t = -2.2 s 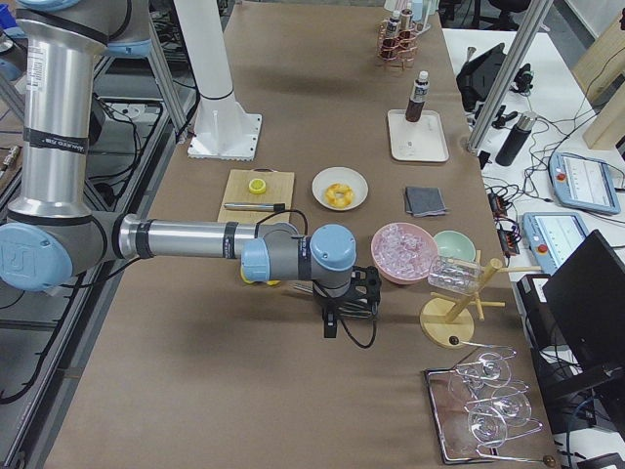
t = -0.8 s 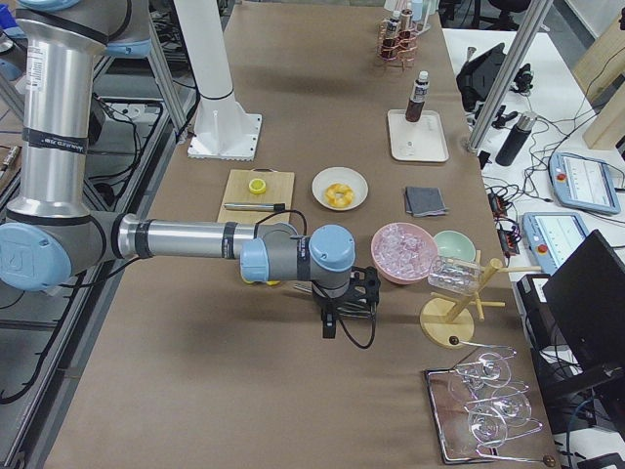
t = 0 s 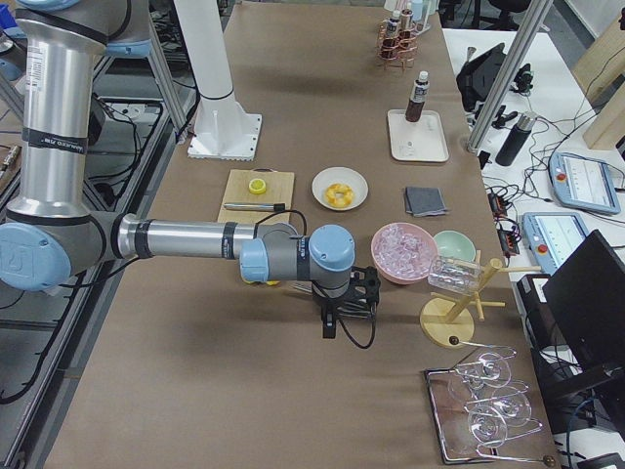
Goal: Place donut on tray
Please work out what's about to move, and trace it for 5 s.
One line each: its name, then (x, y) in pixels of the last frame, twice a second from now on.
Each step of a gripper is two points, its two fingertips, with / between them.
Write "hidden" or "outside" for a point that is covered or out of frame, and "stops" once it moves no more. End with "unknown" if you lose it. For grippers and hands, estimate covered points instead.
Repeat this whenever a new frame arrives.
black robot gripper: (329, 337)/(329, 332) (328, 336)/(328, 331) (326, 332)/(326, 328) (324, 326)/(324, 321) (322, 319)/(322, 314) (325, 292)/(326, 287) (337, 238)/(336, 233) (338, 211)/(336, 207) (329, 207)/(326, 202) (324, 205)/(320, 200) (323, 207)/(319, 201)

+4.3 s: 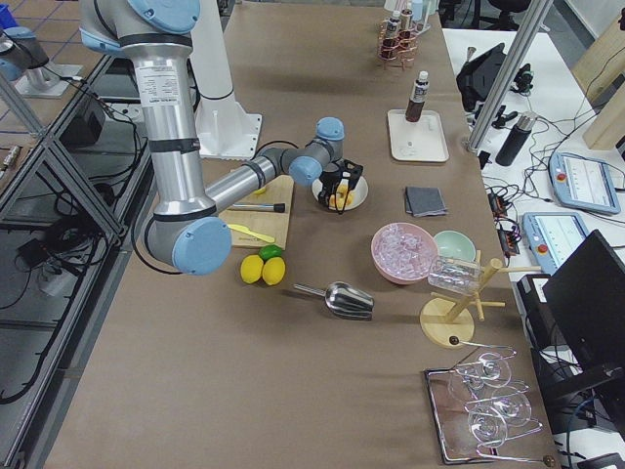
white plate: (340, 189) (340, 189) (340, 189) (340, 189) (340, 189) (341, 185) (343, 180) (363, 161) (383, 142) (398, 131) (406, 134)
yellow donut: (339, 194) (339, 194) (339, 194) (339, 194) (339, 194) (340, 190) (342, 185) (362, 165) (382, 146) (397, 135) (404, 137)
black robot gripper: (324, 204)/(320, 199) (323, 206)/(319, 201) (322, 208)/(318, 202) (321, 209)/(318, 203) (321, 208)/(319, 204) (323, 202)/(321, 198) (327, 195)/(325, 191) (345, 174)/(343, 170) (364, 153)/(361, 149) (378, 141)/(375, 137) (386, 143)/(383, 138)

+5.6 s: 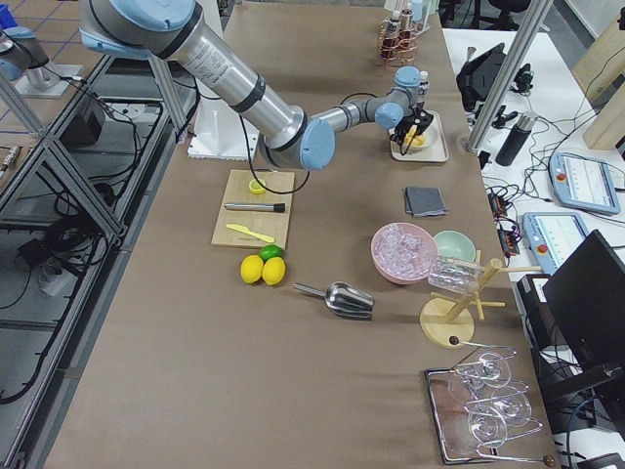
black robot gripper: (396, 145)/(394, 140) (396, 146)/(393, 140) (395, 147)/(390, 141) (385, 151)/(380, 146) (374, 156)/(370, 151) (364, 171)/(360, 166) (353, 199)/(351, 194) (344, 229)/(343, 224) (342, 263)/(341, 258) (339, 296)/(339, 291) (337, 302)/(337, 298)

